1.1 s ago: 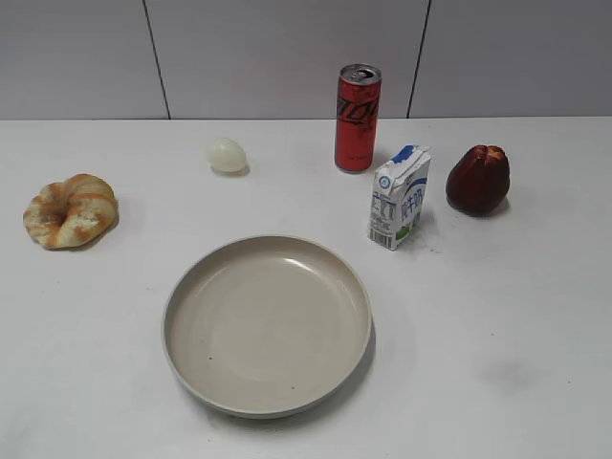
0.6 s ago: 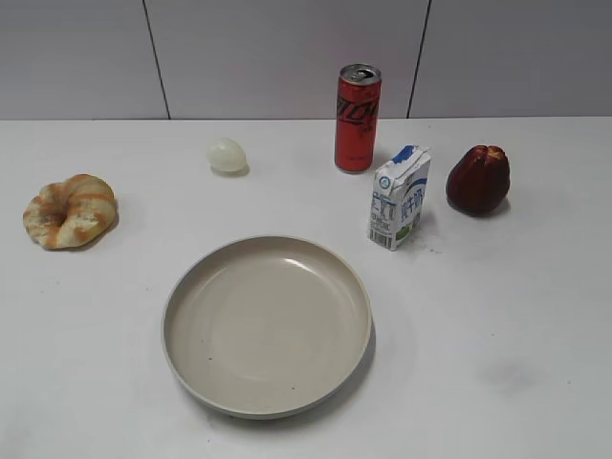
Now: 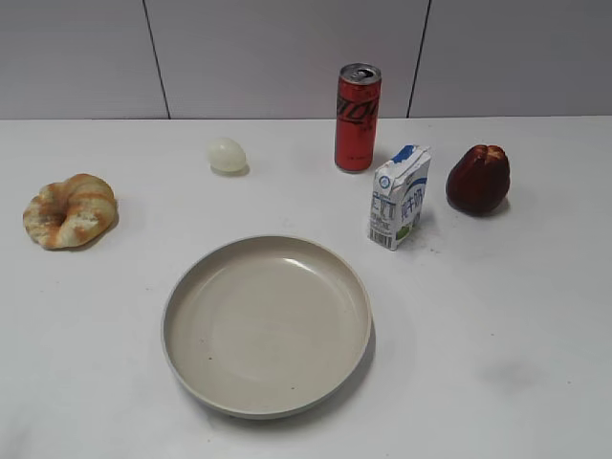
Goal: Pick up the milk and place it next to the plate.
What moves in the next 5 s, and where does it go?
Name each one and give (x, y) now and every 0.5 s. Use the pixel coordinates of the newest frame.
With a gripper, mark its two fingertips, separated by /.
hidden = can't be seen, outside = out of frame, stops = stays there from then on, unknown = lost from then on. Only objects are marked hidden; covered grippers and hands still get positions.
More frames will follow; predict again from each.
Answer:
white and blue milk carton: (399, 197) (399, 197) (399, 197) (399, 197) (399, 197) (398, 197) (396, 189) (376, 139) (225, 42) (82, 119) (88, 230)
robot's left gripper: outside outside/(41, 73) (275, 67)/(322, 80) (375, 137)/(427, 158) (376, 164)/(425, 187) (387, 183)/(418, 197) (392, 185)/(412, 194) (389, 126)/(410, 137) outside (10, 66)/(39, 76) (80, 219)/(108, 222)

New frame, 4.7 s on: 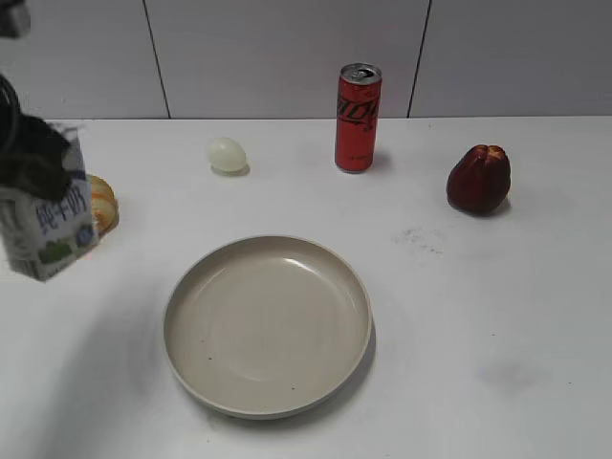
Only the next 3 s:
white and blue milk carton: (46, 203) (120, 251) (132, 267) stops
robot's left gripper: (27, 176)/(56, 184) (109, 239)/(135, 241) (119, 253)/(148, 255) (90, 208)/(154, 207) outside outside outside

